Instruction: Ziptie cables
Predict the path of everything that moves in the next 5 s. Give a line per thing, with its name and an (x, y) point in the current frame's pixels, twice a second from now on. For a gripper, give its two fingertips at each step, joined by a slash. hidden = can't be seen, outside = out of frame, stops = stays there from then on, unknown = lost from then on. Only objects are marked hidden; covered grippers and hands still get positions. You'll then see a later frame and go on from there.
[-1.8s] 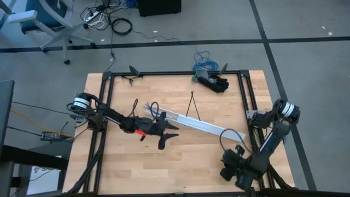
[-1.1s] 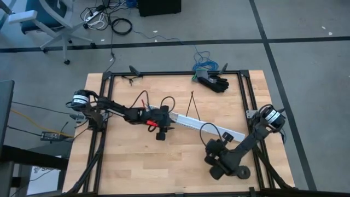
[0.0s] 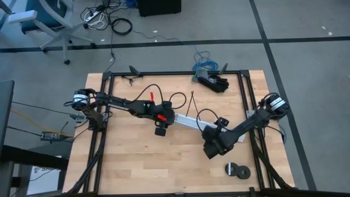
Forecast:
white duct cover strip: (211, 128) (210, 127) (212, 126) (214, 124) (218, 121) (227, 119) stops
robot's left gripper: (173, 118)/(172, 124) (174, 118)/(173, 124) (173, 117)/(172, 123) (174, 114)/(173, 120) (181, 113)/(181, 119) (187, 115)/(186, 124) (192, 115)/(191, 126) (201, 120)/(197, 129) (202, 119)/(200, 129) (204, 116)/(202, 126) (201, 118)/(199, 127)
robot's right gripper: (209, 133)/(214, 123) (207, 132)/(212, 122) (208, 128)/(210, 121) (207, 127)/(210, 121) (216, 125)/(220, 118) (225, 123)/(230, 117) (227, 122)/(232, 116) stops

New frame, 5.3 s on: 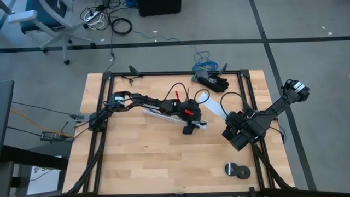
white duct cover strip: (228, 119) (224, 125) (219, 131) (217, 127) (214, 125) (208, 130) (208, 127) (210, 128) stops
white slotted cable duct: (174, 117) (168, 112) (161, 107) (157, 107) (151, 108) stops
bundle of cables: (174, 115) (168, 110) (161, 105) (157, 105) (151, 106) stops
black zip tie: (188, 106) (181, 101) (175, 95) (169, 94) (164, 95) stops
robot's left gripper: (201, 120)/(199, 127) (192, 117)/(190, 124) (186, 113)/(184, 119) (182, 107)/(181, 114) (177, 109)/(176, 116) (176, 113)/(174, 120) stops
robot's right gripper: (228, 121)/(233, 115) (222, 128)/(227, 122) (217, 136)/(221, 129) (214, 128)/(217, 121) (213, 129)/(215, 122) (206, 134)/(208, 128) (206, 132)/(208, 126) (208, 133)/(210, 126) (207, 133)/(210, 124) (206, 125)/(209, 116) (215, 117)/(218, 109)

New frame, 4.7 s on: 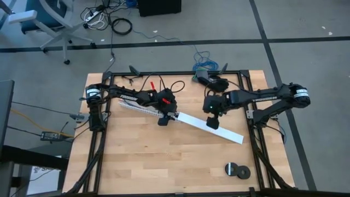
white duct cover strip: (211, 128) (211, 128) (211, 128) (211, 128) (211, 128) (211, 127) (211, 120) (211, 118) (211, 120) (211, 121) (211, 123)
robot's right gripper: (207, 121)/(209, 111) (213, 114)/(217, 109) (198, 114)/(199, 113) (186, 114)/(186, 114) (183, 117)/(183, 117) (180, 117)/(180, 117) stops

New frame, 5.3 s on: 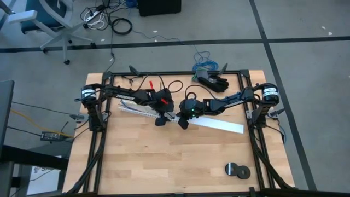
black zip tie: (161, 100) (161, 100) (161, 100) (161, 100) (162, 101) (162, 101) (162, 100) (157, 100) (153, 101) stops
robot's left gripper: (172, 112)/(170, 121) (172, 114)/(170, 120) (173, 114)/(172, 120) (173, 113)/(172, 120) (174, 113)/(172, 120) (174, 113)/(172, 120) (175, 111)/(173, 120) (170, 108)/(168, 118) (164, 112)/(163, 121) (169, 111)/(168, 120) (169, 112)/(168, 119)
robot's right gripper: (178, 117)/(178, 117) (178, 117)/(178, 117) (177, 115)/(177, 115) (176, 108)/(176, 108) (181, 119)/(181, 119) (176, 117)/(176, 117) stops

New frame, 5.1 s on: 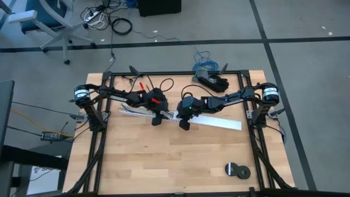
white duct cover strip: (208, 121) (204, 120) (203, 120) (203, 117) (203, 117) (203, 117) (203, 117) (201, 116) stops
robot's left gripper: (169, 112)/(169, 118) (171, 113)/(170, 119) (170, 113)/(169, 120) (168, 109)/(168, 118) (162, 110)/(161, 119) (165, 110)/(165, 119) (165, 111)/(165, 117) (166, 111)/(165, 117) (166, 111)/(166, 118) (163, 107)/(163, 116) (158, 106)/(159, 116)
robot's right gripper: (176, 117)/(176, 117) (170, 115)/(170, 115) (169, 112)/(169, 112) (170, 113)/(170, 113) (174, 114)/(174, 114) (175, 114)/(175, 114) (175, 114)/(175, 114) (172, 116)/(172, 116) stops

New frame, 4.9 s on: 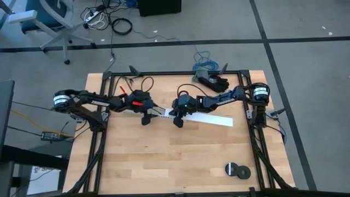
white duct cover strip: (199, 118) (199, 118) (198, 116) (197, 116) (195, 115) (194, 114) (194, 112) (193, 110) (193, 109) (188, 109) (185, 109)
robot's right gripper: (170, 115)/(170, 115) (170, 115)/(170, 115) (170, 115)/(170, 115) (166, 114)/(166, 114) (158, 107)/(158, 107) (172, 110)/(172, 110) (172, 110)/(172, 110) (171, 109)/(171, 109) (170, 109)/(170, 109) (168, 111)/(168, 111) (154, 114)/(154, 114)

